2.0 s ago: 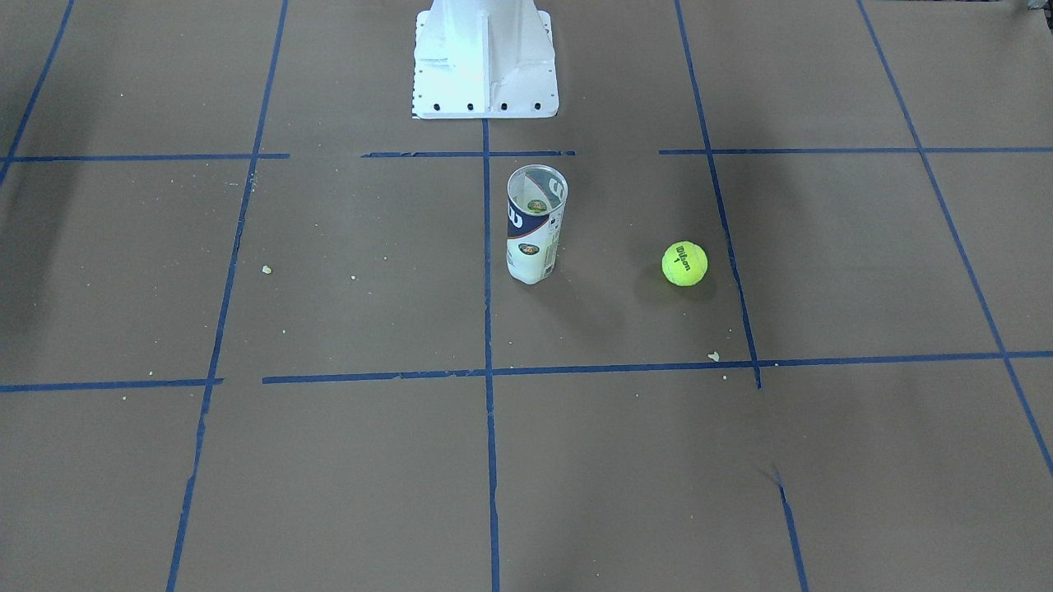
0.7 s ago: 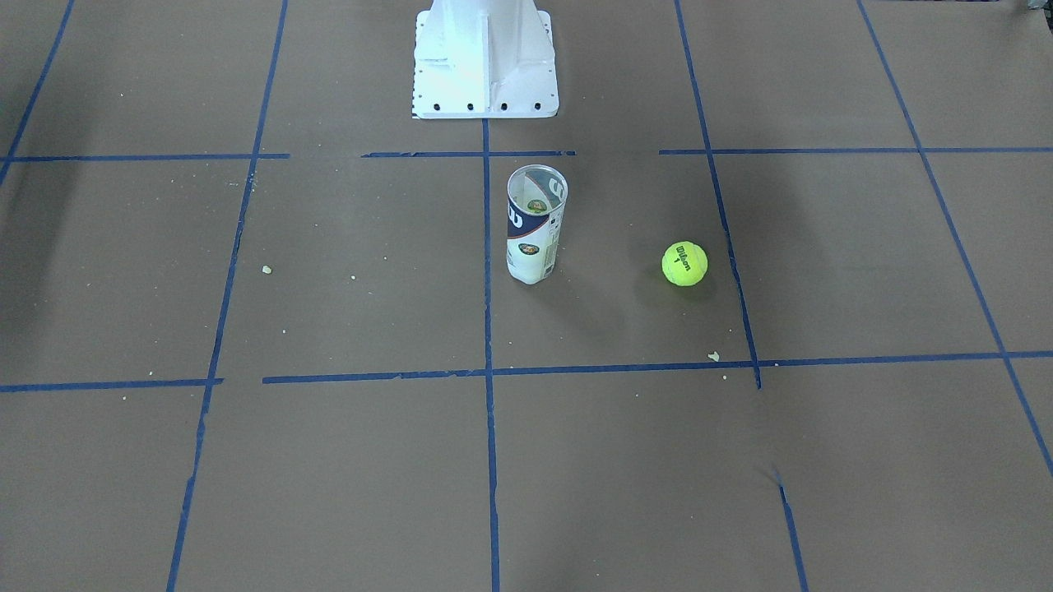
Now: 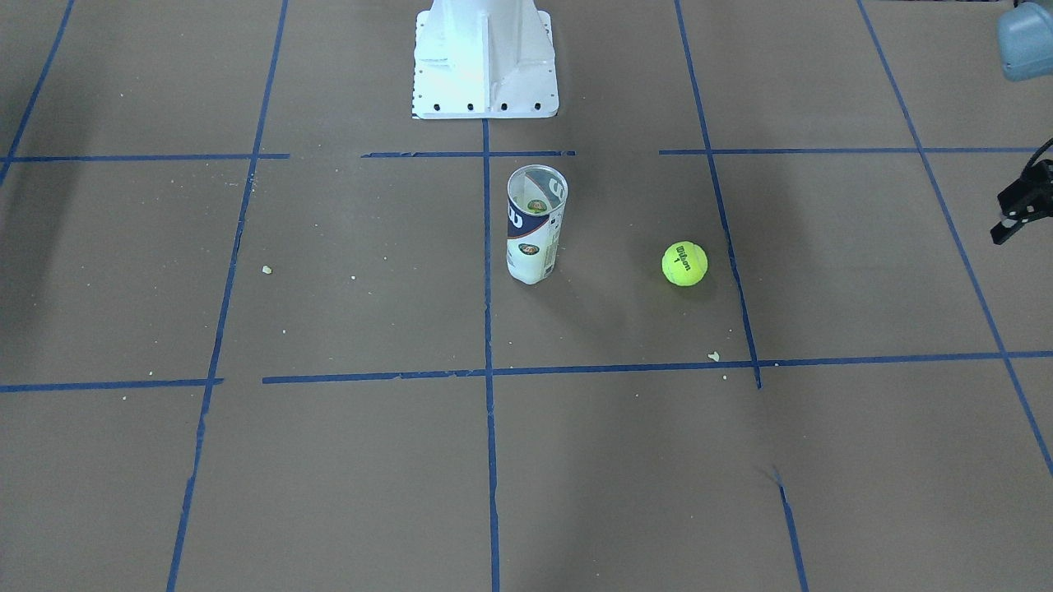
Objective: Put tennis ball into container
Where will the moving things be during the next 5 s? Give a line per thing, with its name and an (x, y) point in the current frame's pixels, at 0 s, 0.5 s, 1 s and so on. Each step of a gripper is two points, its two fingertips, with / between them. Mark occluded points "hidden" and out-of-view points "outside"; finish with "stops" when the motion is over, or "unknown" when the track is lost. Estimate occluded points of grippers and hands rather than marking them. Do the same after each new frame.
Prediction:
yellow tennis ball: (684, 263) (684, 263) (684, 263) (684, 263) (685, 263) (686, 263) (696, 237) (707, 210) (693, 181) (651, 149) (611, 141)
robot's left gripper: outside/(995, 240) (897, 265)/(830, 259) (782, 267)/(723, 270) (731, 262)/(677, 268) (719, 264)/(667, 270) (713, 264)/(664, 270) (700, 262)/(664, 266) (714, 231)/(676, 235) (725, 177)/(682, 181) (688, 142)/(643, 148) (594, 152)/(551, 162)

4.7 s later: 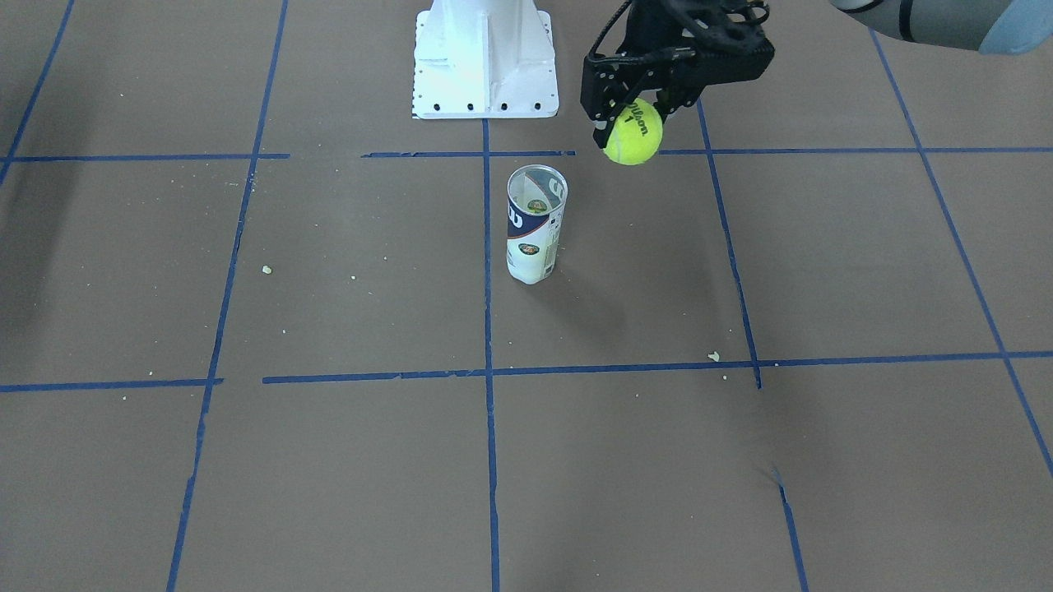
yellow tennis ball: (630, 133) (592, 148) (554, 162) (535, 180) (535, 201) stops
robot's left gripper: (646, 144)/(601, 152) (564, 161)/(521, 172) (551, 175)/(509, 187) (560, 169)/(503, 185) (568, 164)/(503, 181) (654, 176)/(583, 182) (876, 249)/(798, 241) outside/(1008, 256) outside outside outside

